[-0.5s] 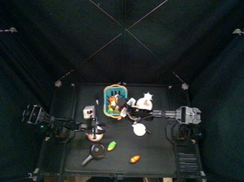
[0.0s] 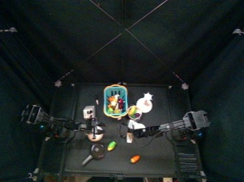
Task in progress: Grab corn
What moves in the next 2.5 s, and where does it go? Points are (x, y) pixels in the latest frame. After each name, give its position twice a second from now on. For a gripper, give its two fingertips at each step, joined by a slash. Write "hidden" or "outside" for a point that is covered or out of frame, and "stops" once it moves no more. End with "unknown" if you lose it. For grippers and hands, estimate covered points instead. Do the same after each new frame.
left gripper: (106, 131)/(107, 126) (104, 132)/(106, 126) (103, 133)/(103, 127) (101, 132)/(101, 127) stops
right gripper: (122, 126)/(122, 136) (126, 140)/(126, 150) (119, 144)/(120, 153) (114, 143)/(115, 152) (113, 143)/(114, 151) (113, 144)/(114, 149)

